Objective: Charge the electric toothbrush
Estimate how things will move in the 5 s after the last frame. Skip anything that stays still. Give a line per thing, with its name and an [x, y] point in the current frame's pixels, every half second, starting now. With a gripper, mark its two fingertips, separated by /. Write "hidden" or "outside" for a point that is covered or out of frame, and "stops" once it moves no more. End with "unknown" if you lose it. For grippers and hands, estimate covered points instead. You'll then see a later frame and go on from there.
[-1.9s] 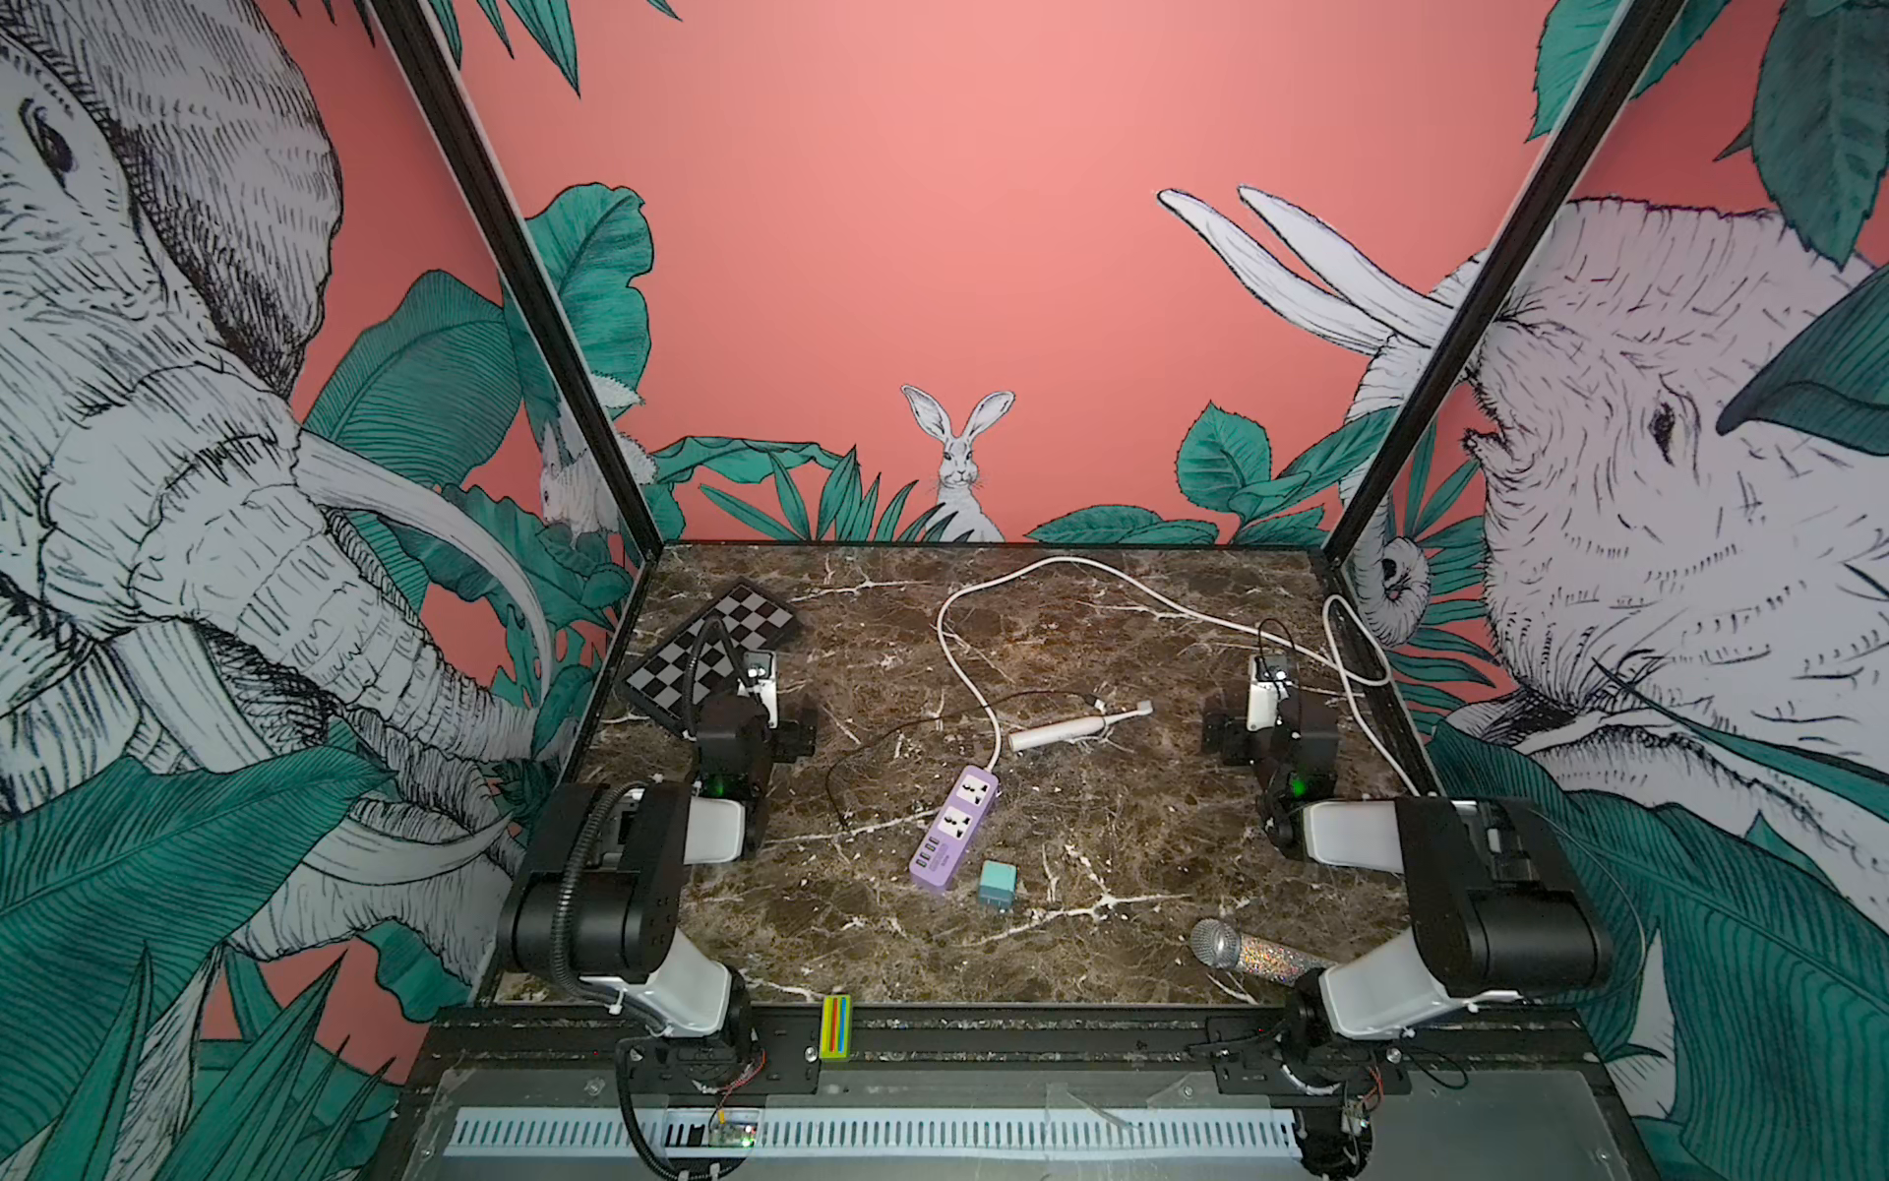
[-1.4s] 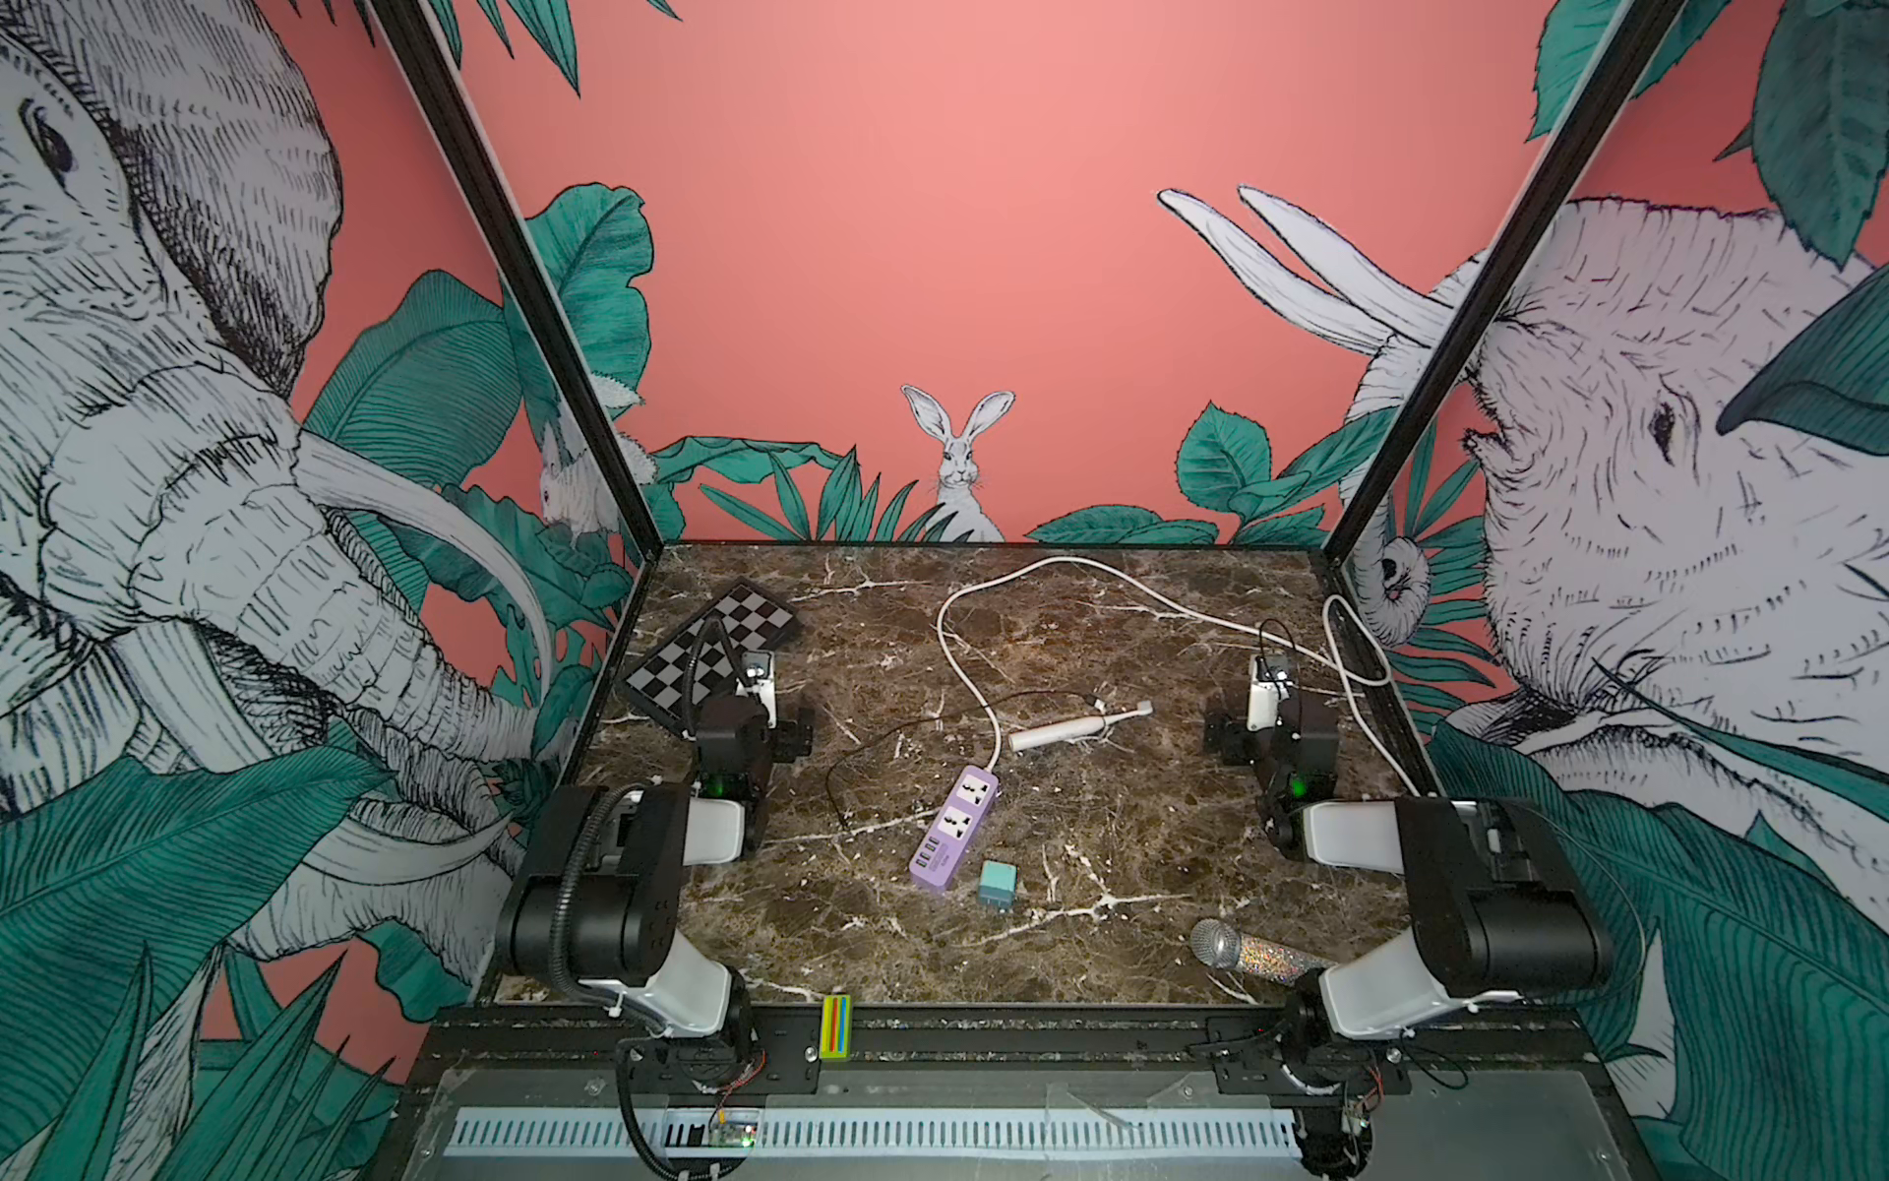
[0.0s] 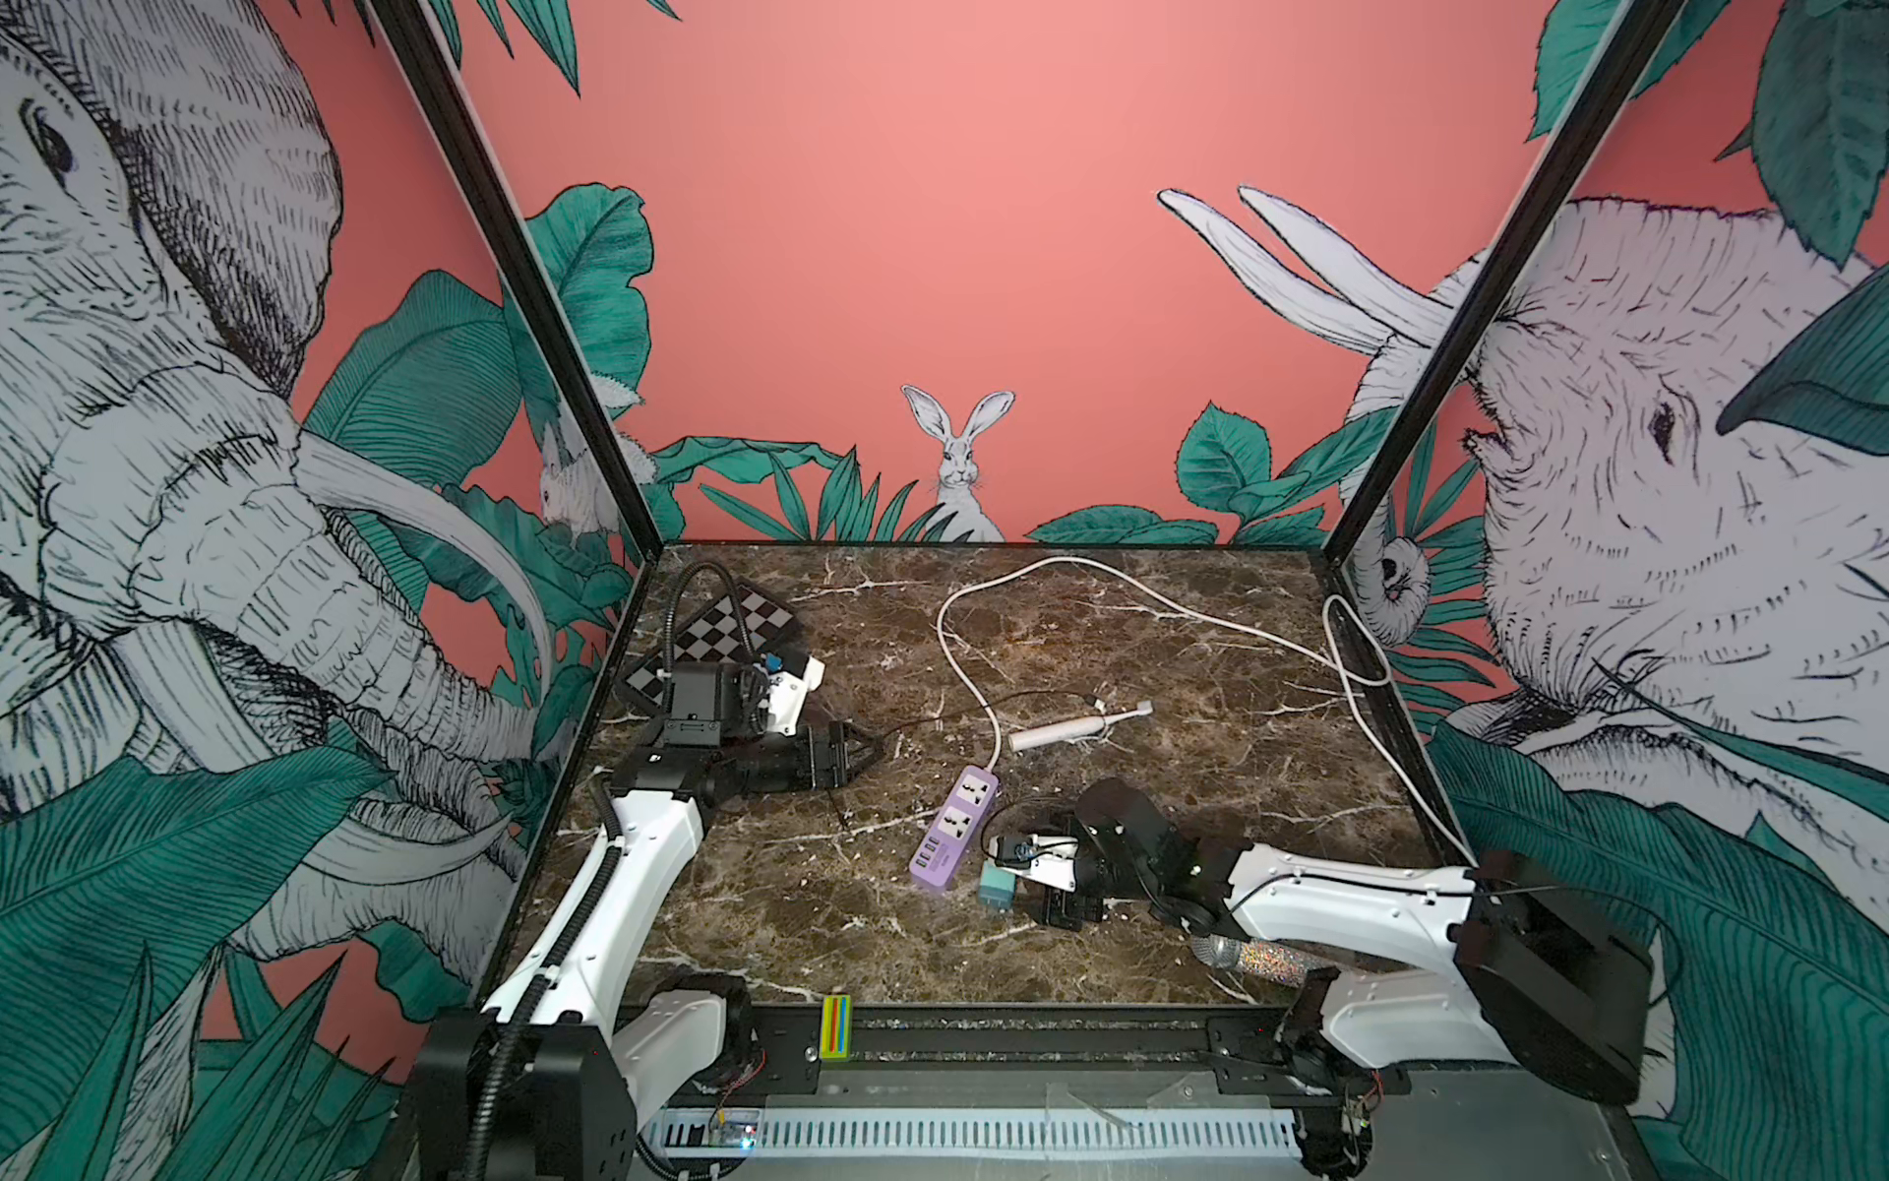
teal USB charger plug: [998, 880] [998, 880] [998, 880] [996, 876] [995, 872] [995, 871] [998, 850] [1003, 815] [1008, 781] stops
robot's left gripper: [843, 755]/[883, 751] [855, 769]/[892, 764] [858, 780]/[894, 773] [857, 789]/[893, 782] [857, 789]/[893, 784] [857, 793]/[893, 787] [865, 784]/[900, 777] [949, 766]/[971, 774] [978, 774]/[994, 782] [986, 774]/[997, 781] [990, 784]/[1000, 790]
robot's right gripper: [1015, 903]/[1022, 835] [1010, 911]/[1017, 854] [1009, 904]/[1019, 849] [998, 903]/[1004, 851] [997, 900]/[1001, 861] [1000, 906]/[1003, 864] [1008, 883]/[1013, 848] [1017, 810]/[1030, 772] [1008, 800]/[1020, 761] stops

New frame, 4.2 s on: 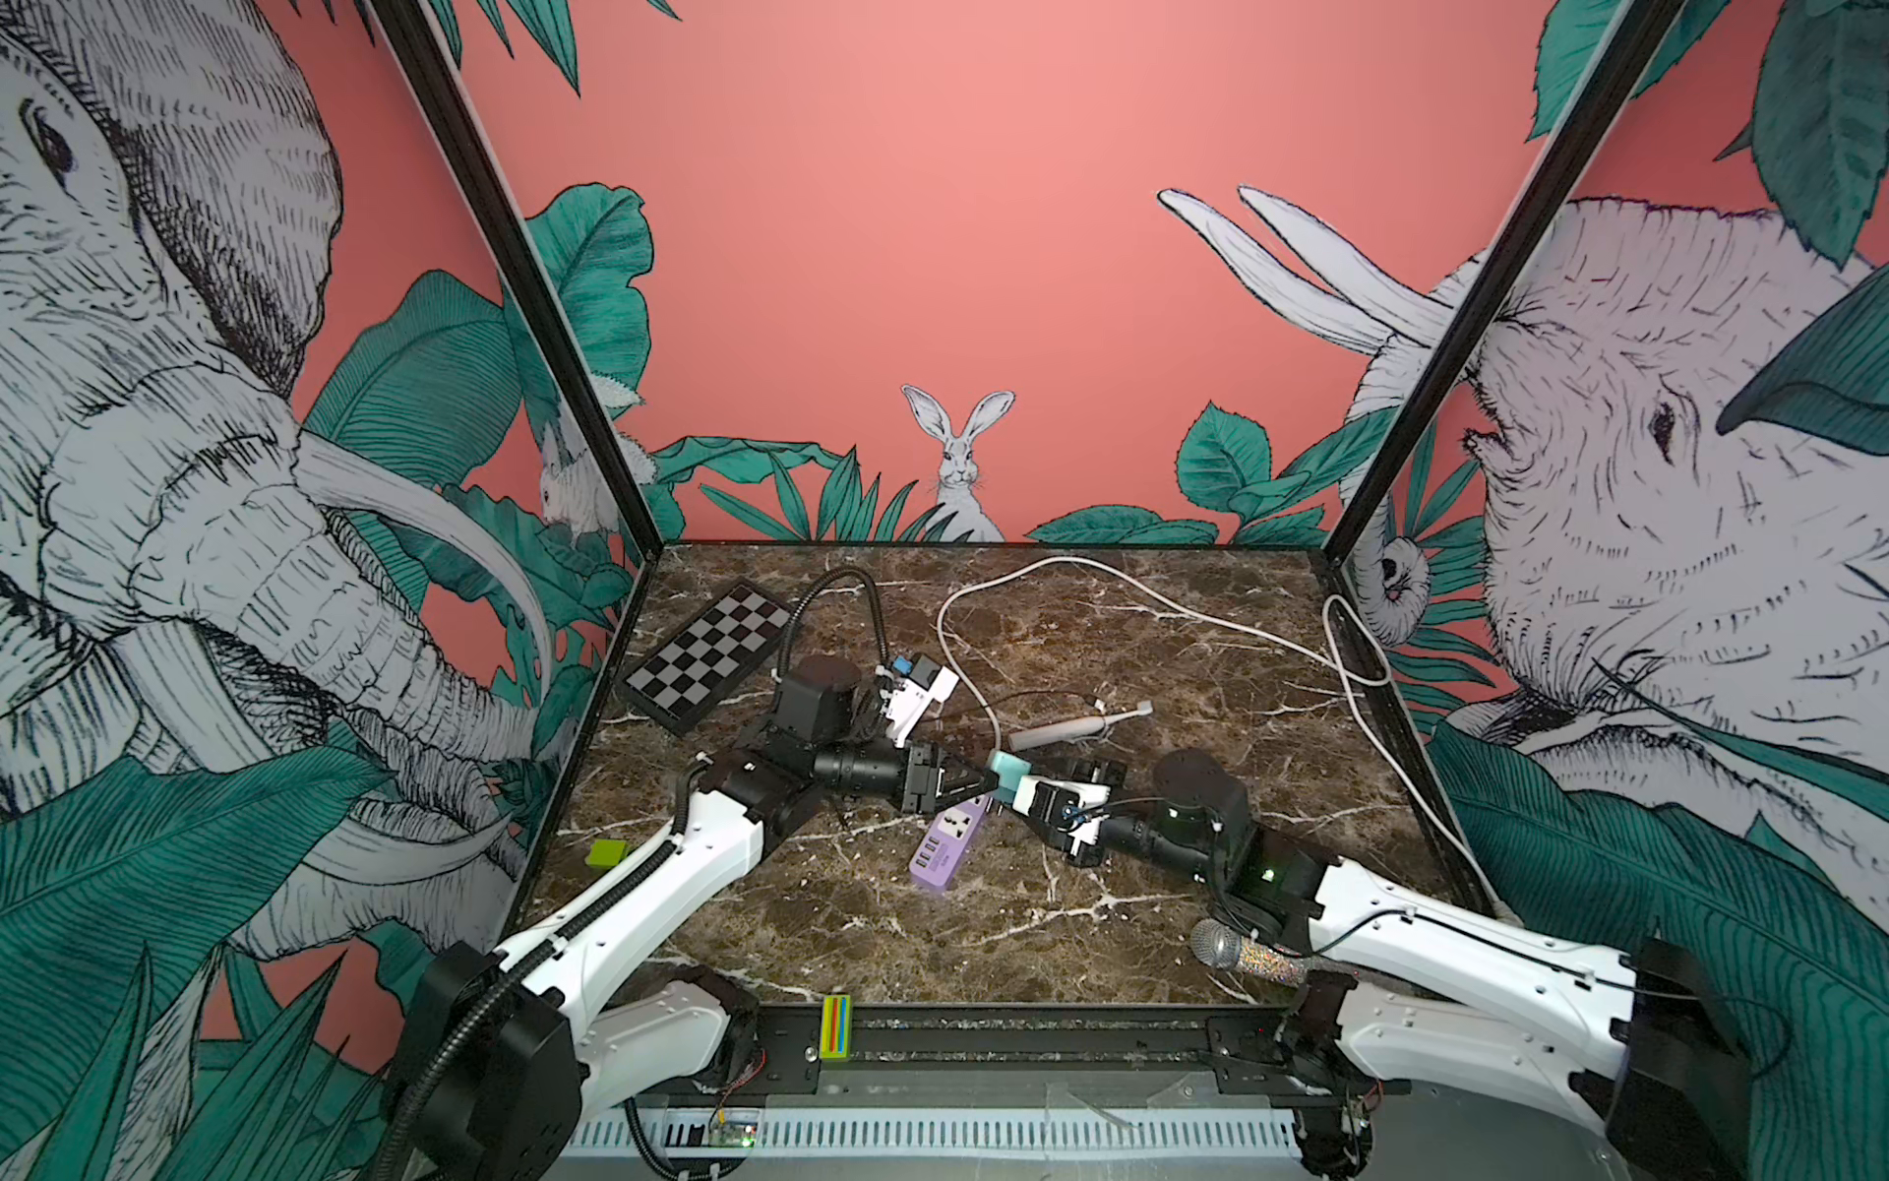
teal USB charger plug: [1009, 774] [1008, 775] [997, 770] [941, 732] [921, 732] [924, 744] [927, 756] [927, 756] [928, 748] [933, 732] [950, 704]
robot's left gripper: [981, 774]/[996, 782] [987, 776]/[999, 783] [989, 787]/[997, 792] [929, 740]/[941, 749] [906, 740]/[919, 751] [911, 758]/[922, 773] [912, 758]/[923, 773] [912, 757]/[922, 772] [912, 757]/[922, 772] [928, 740]/[939, 754] [960, 696]/[971, 715]
robot's right gripper: [1005, 802]/[1017, 762] [1000, 806]/[1011, 766] [996, 823]/[1021, 740] [1083, 753]/[1136, 714] [1109, 709]/[1152, 696] [1095, 707]/[1121, 692] [1087, 693]/[1103, 682] [1085, 699]/[1097, 690] [1083, 702]/[1086, 700] [1076, 652]/[1078, 651] [1055, 620]/[1056, 619]

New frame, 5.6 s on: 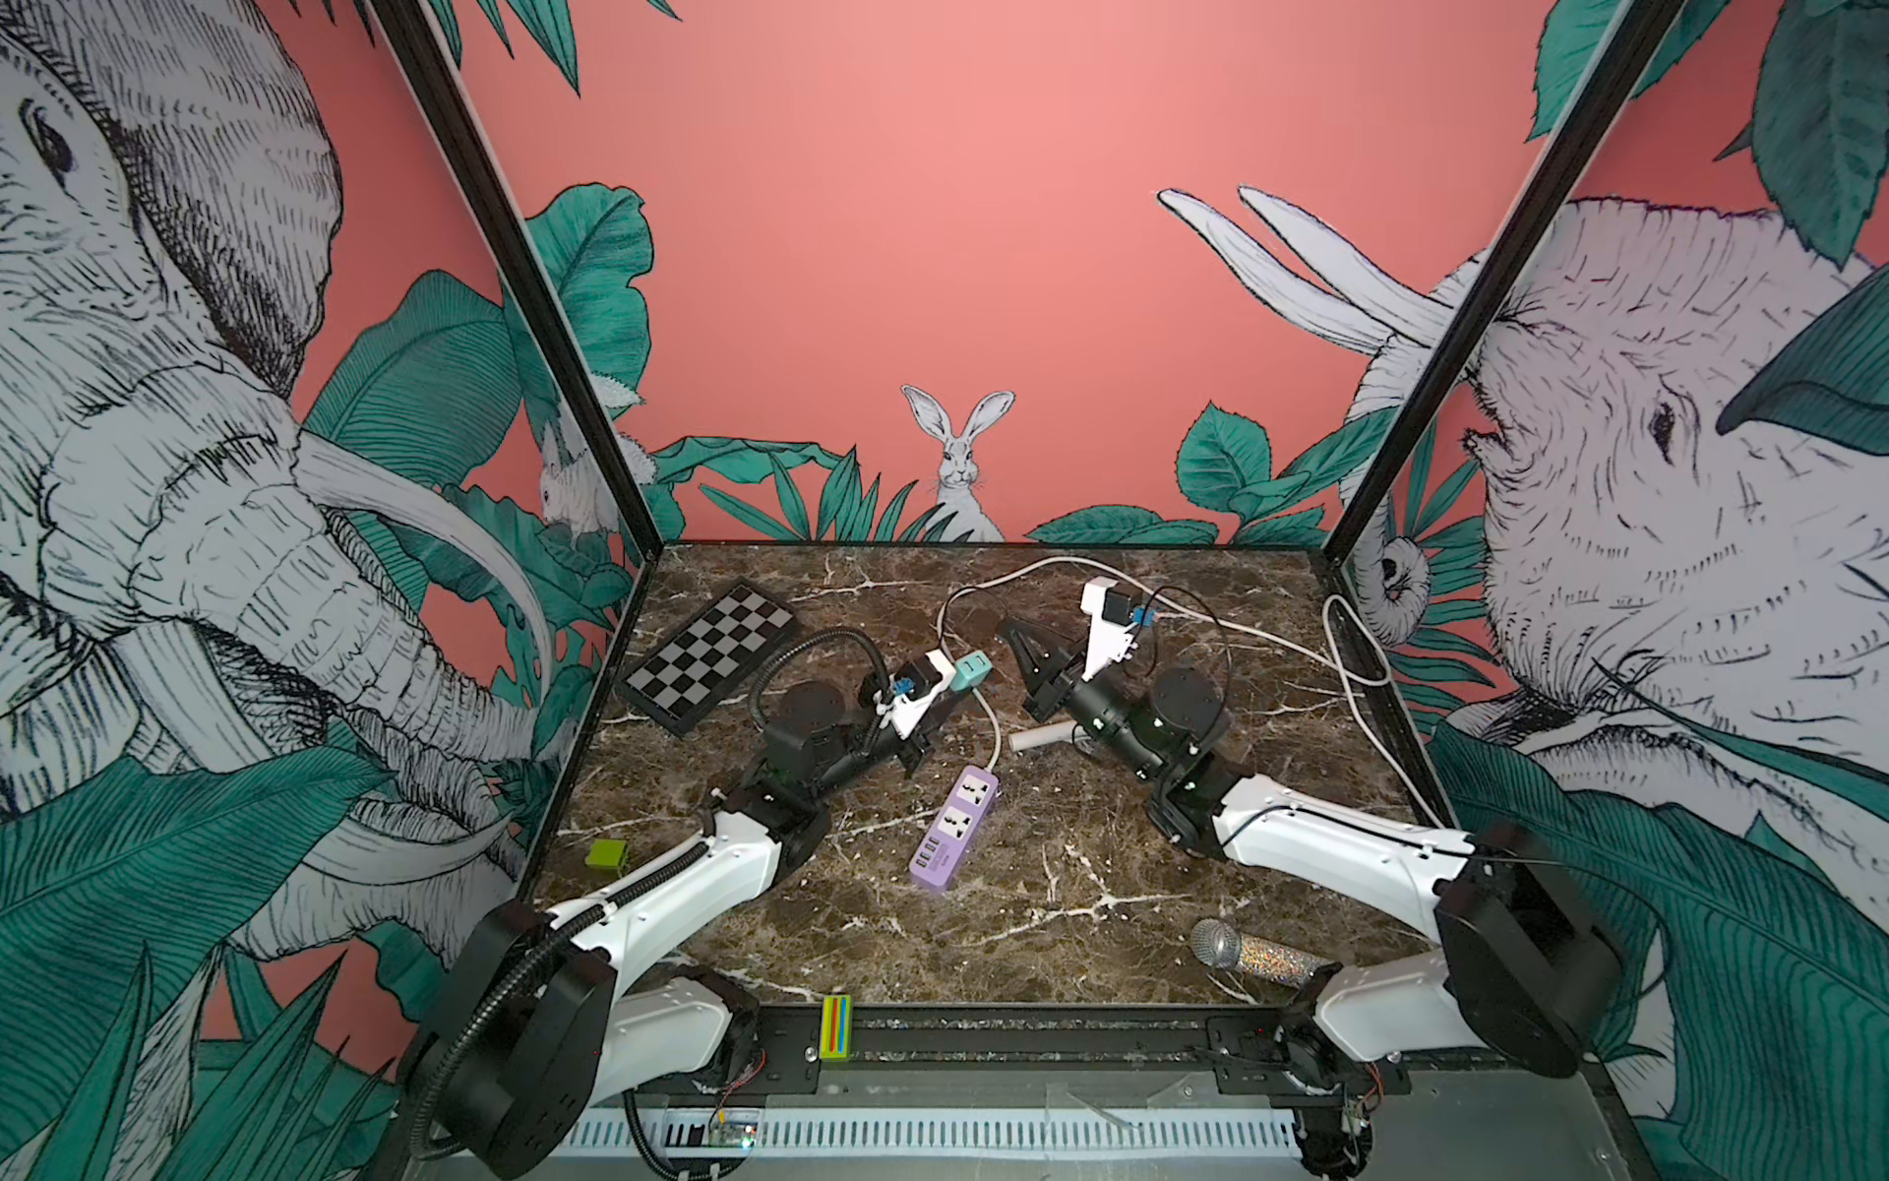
teal USB charger plug: [971, 670] [966, 669] [960, 668] [953, 667] [952, 666] [954, 661] [953, 671] [988, 716] [982, 695] stops
robot's left gripper: [956, 671]/[970, 688] [955, 661]/[969, 678] [954, 661]/[968, 677] [948, 663]/[962, 678] [944, 666]/[959, 682] [940, 659]/[955, 674] [943, 671]/[958, 688] [983, 719]/[991, 740] [967, 688]/[980, 703] stops
robot's right gripper: [1004, 620]/[1007, 619] [978, 635]/[980, 634] [972, 636]/[974, 635] [958, 644]/[961, 642] [955, 653]/[958, 651] [958, 665]/[1013, 632] [1033, 690]/[1077, 649] [1033, 735]/[1051, 681] [1032, 722]/[1063, 689] [1012, 704]/[1053, 673] [1006, 714]/[1035, 683]

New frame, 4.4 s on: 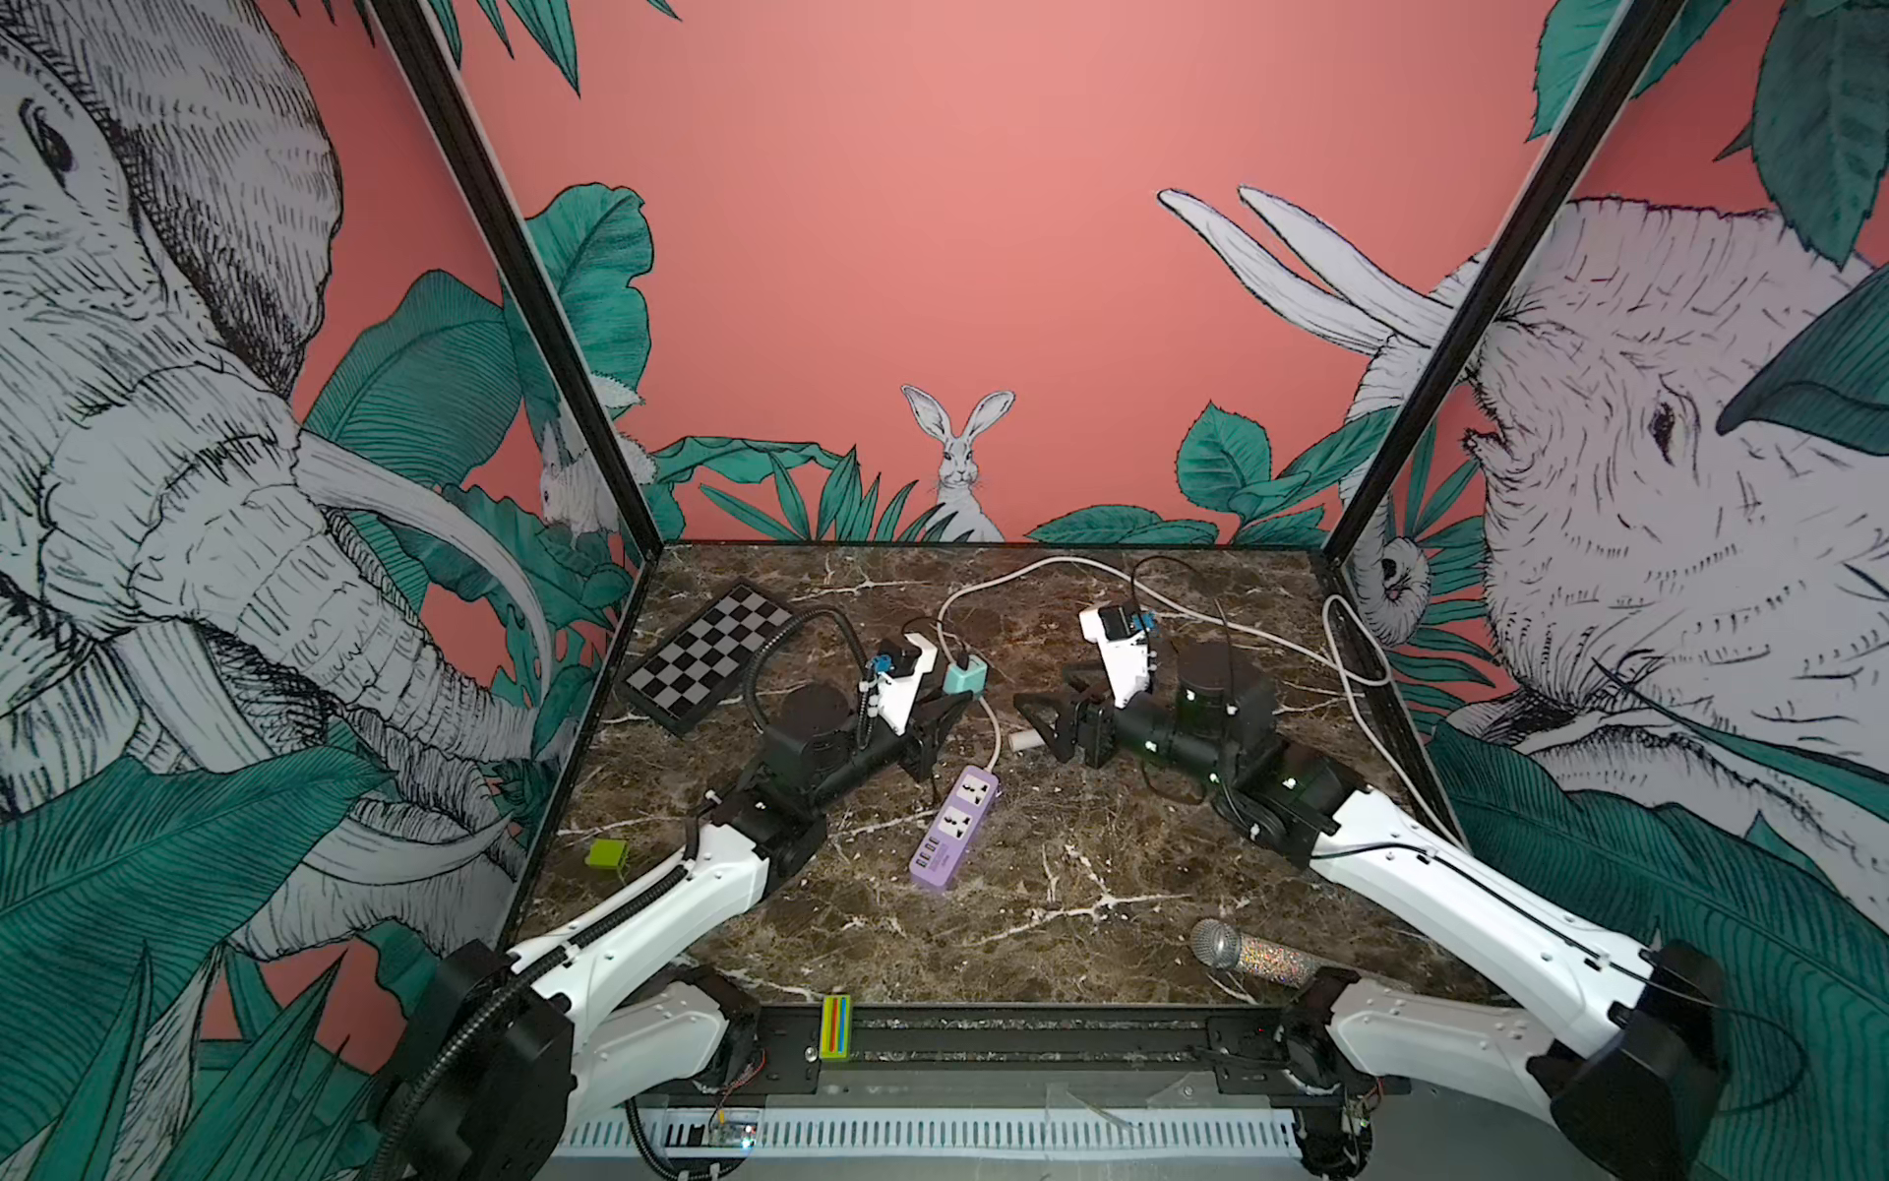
teal USB charger plug: [965, 676] [974, 685] [977, 688] [977, 693] [977, 696] [995, 720] [1007, 748] [985, 766] [978, 772] [984, 765] [990, 758]
black charging cable: [921, 703] [924, 703] [924, 703] [924, 705] [924, 706] [933, 713] [940, 725] [932, 744] [925, 756] stops
robot's left gripper: [955, 683]/[970, 695] [963, 692]/[978, 705] [968, 693]/[982, 707] [971, 696]/[985, 710] [972, 697]/[986, 710] [960, 696]/[989, 726] [896, 748]/[927, 770] [874, 774]/[905, 782] stops
robot's right gripper: [1015, 699]/[1057, 672] [1009, 709]/[1039, 678] [993, 690]/[1029, 670] [966, 687]/[1002, 672] [962, 694]/[996, 682] [975, 693]/[999, 684] [997, 753]/[1014, 736] [972, 781]/[986, 760] [967, 790]/[979, 768] [971, 783]/[983, 759] [979, 770]/[992, 748]

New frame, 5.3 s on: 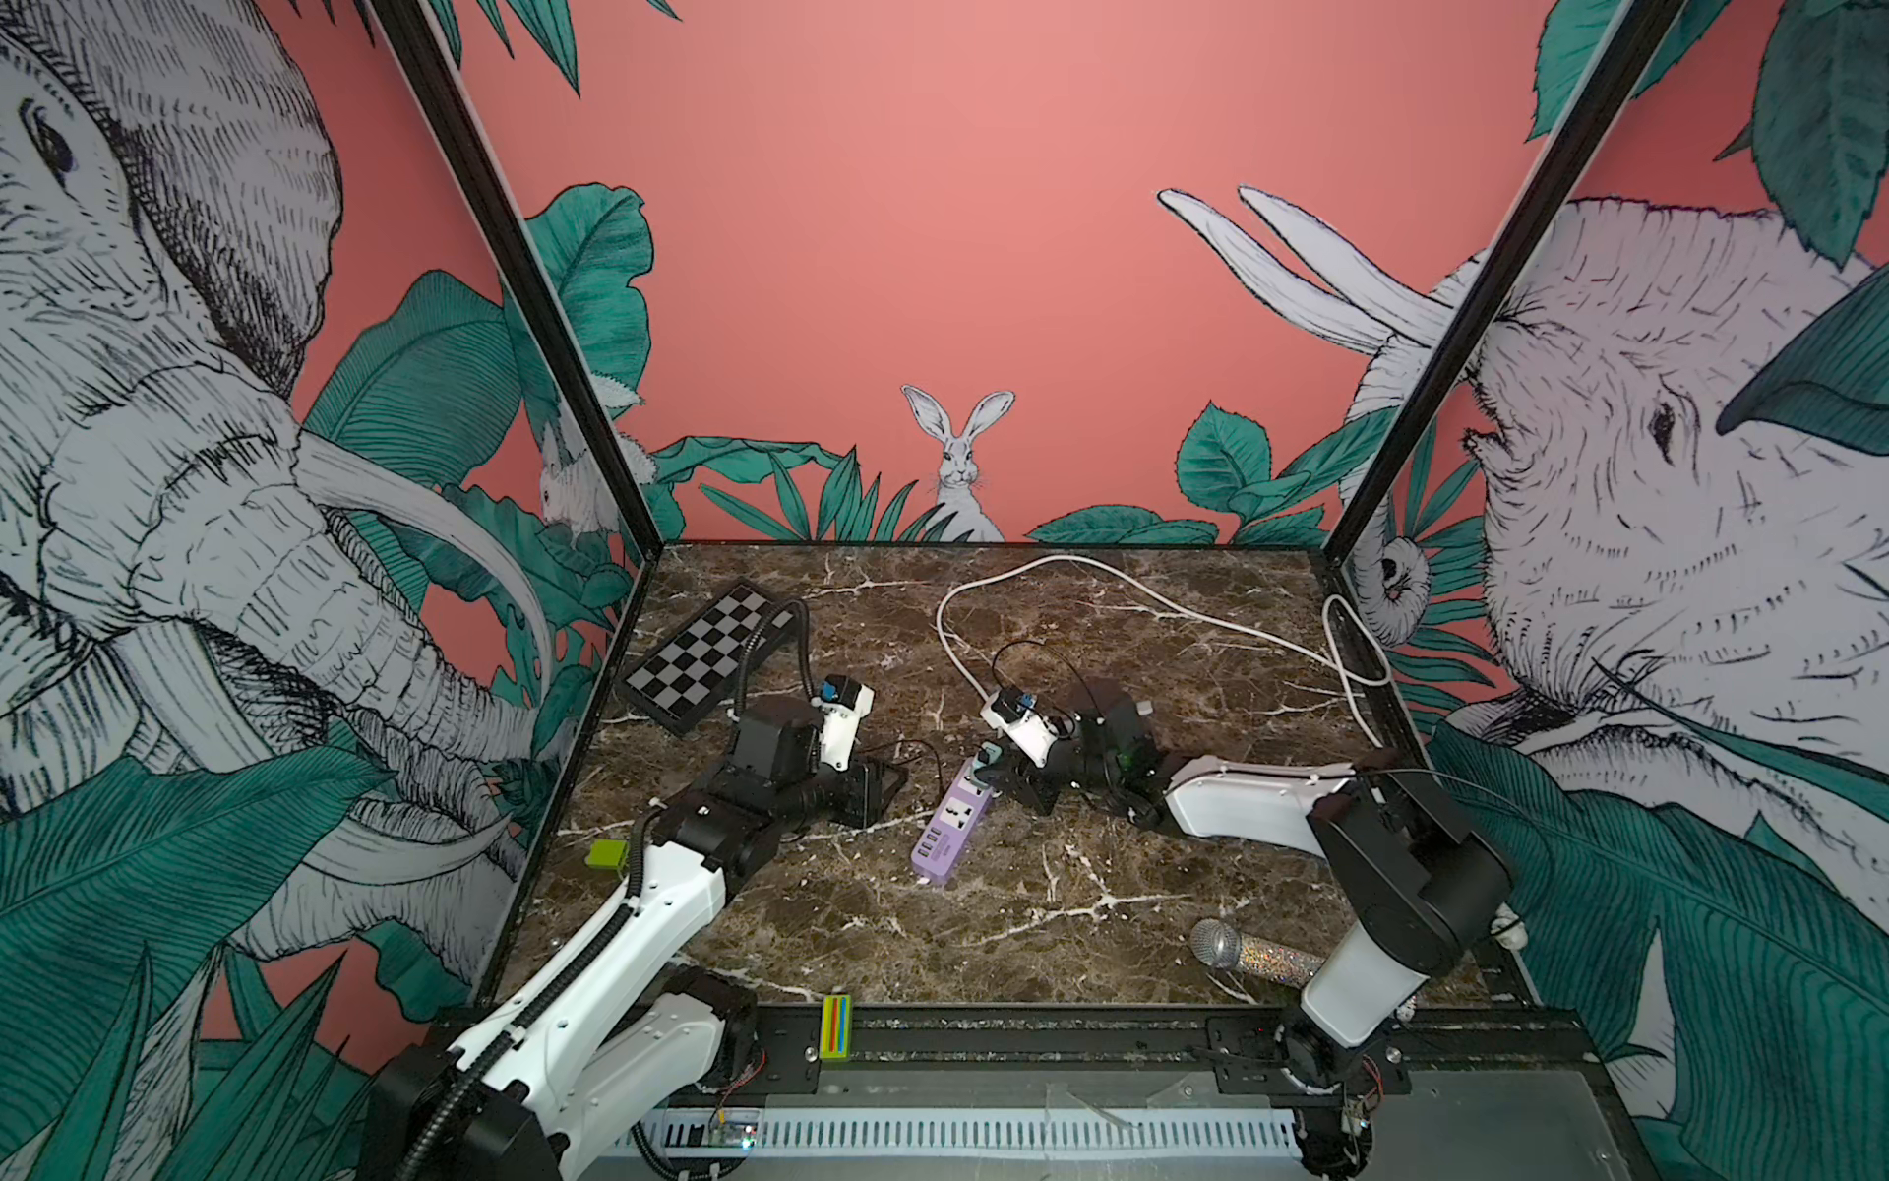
robot's left gripper: [879, 769]/[905, 774] [879, 770]/[905, 775] [878, 771]/[905, 776] [875, 773]/[905, 779] [849, 702]/[888, 708] [830, 758]/[867, 767] [845, 779]/[849, 780] [877, 682]/[878, 682] [903, 680]/[903, 680] [919, 671]/[919, 671] [924, 667]/[924, 668]
robot's right gripper: [977, 773]/[989, 751] [979, 782]/[990, 760] [976, 788]/[987, 765] [972, 787]/[984, 764] [1013, 731]/[1041, 697] [1046, 728]/[1076, 717] [1043, 736]/[1072, 725] [1028, 672]/[1055, 670] [1026, 729]/[1050, 699] [1022, 731]/[1039, 698] [1011, 728]/[1024, 699]

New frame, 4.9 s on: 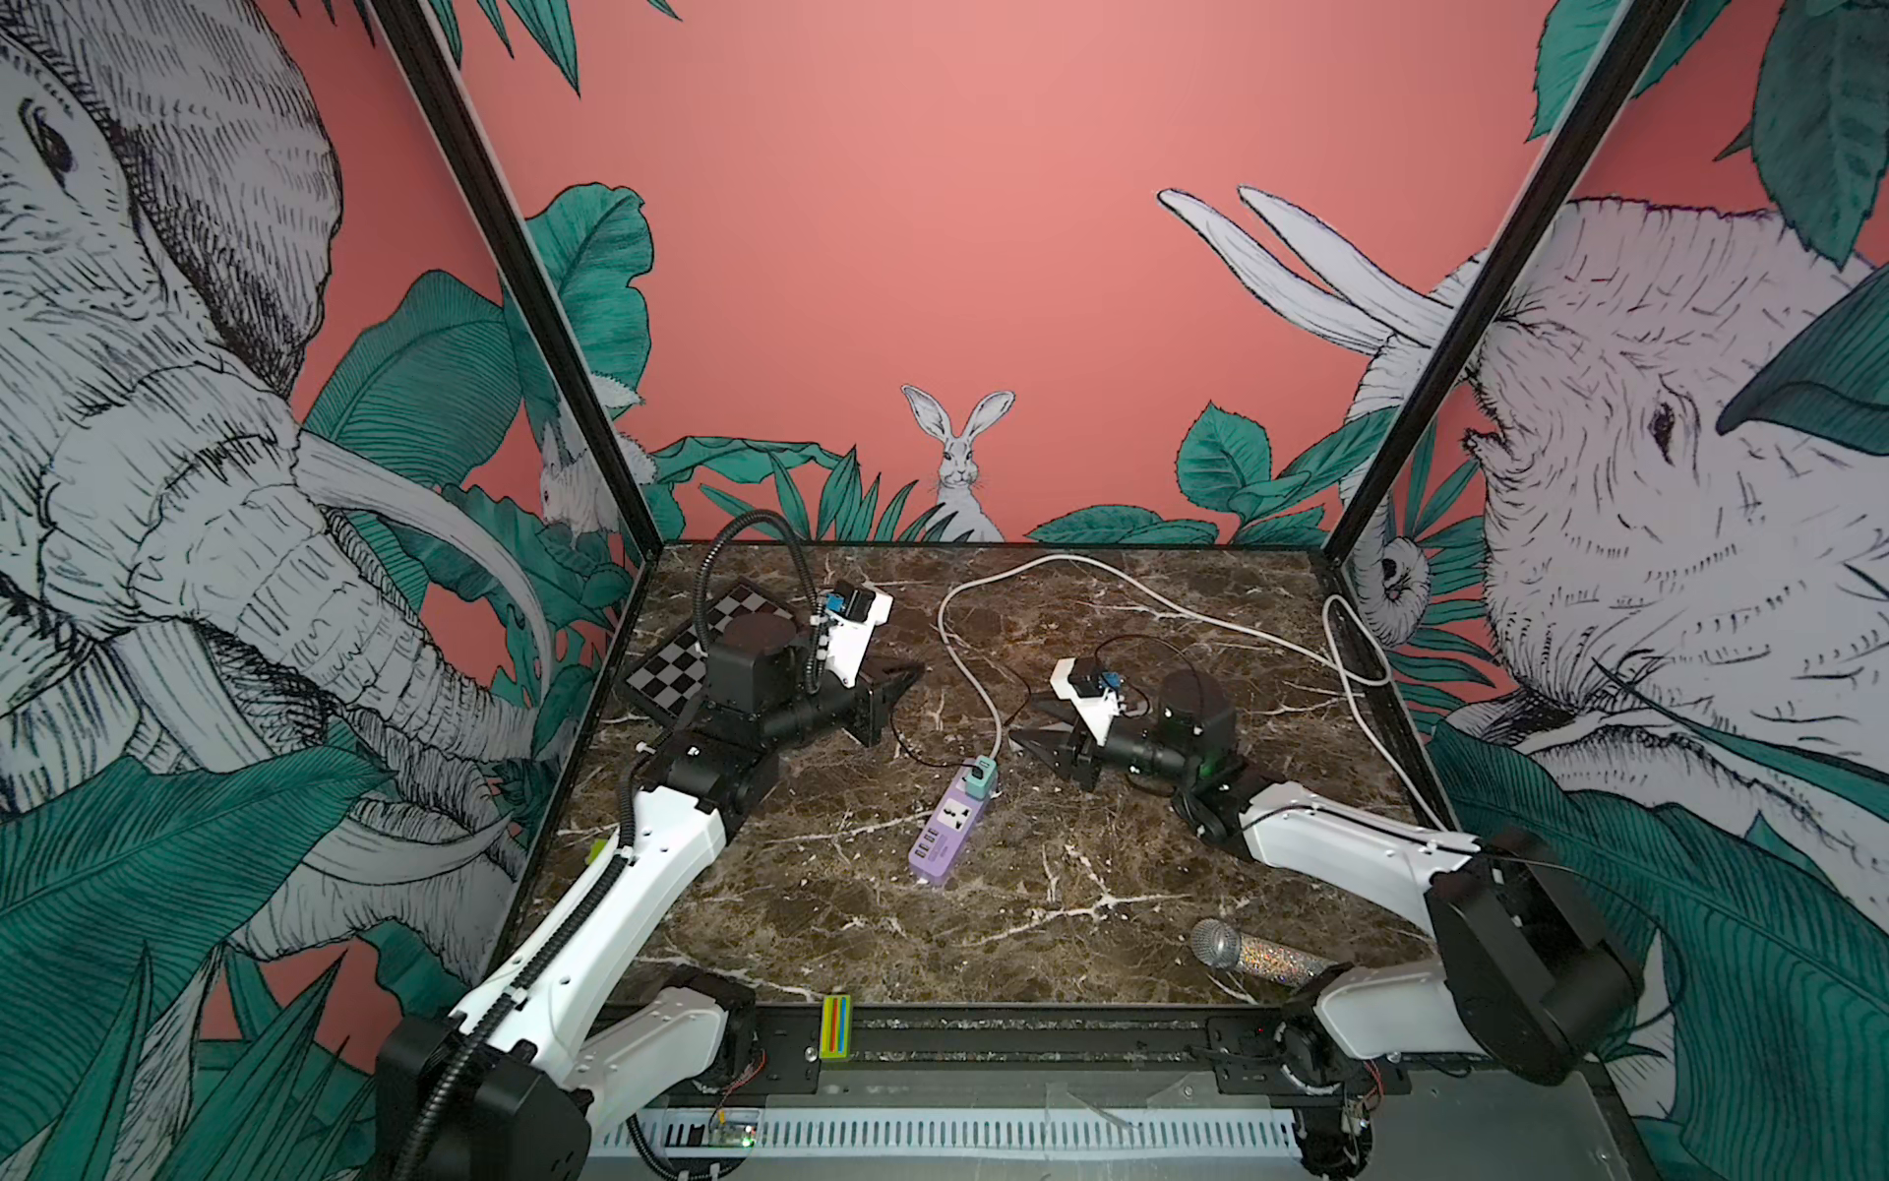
black charging cable: [944, 744] [944, 741] [944, 741] [957, 741] [971, 743] [983, 738] stops
robot's left gripper: [921, 667]/[922, 667] [927, 667]/[928, 668] [897, 659]/[927, 676] [921, 668]/[942, 697] [987, 720]/[999, 736] [1018, 729]/[1022, 735] [1017, 733]/[1018, 734] [1012, 764]/[1012, 765] [1015, 781]/[1015, 781] [1016, 793]/[1017, 794] [1015, 801]/[1016, 802]
robot's right gripper: [1011, 733]/[1025, 702] [1004, 726]/[1013, 707] [1010, 721]/[1011, 718] [1024, 712]/[1025, 710] [1018, 714]/[1020, 712] [1015, 715]/[1017, 713] [1026, 725]/[1040, 701] [1056, 784]/[1065, 735] [1039, 776]/[1039, 748] [1026, 785]/[1022, 775] [1019, 787]/[1014, 779]

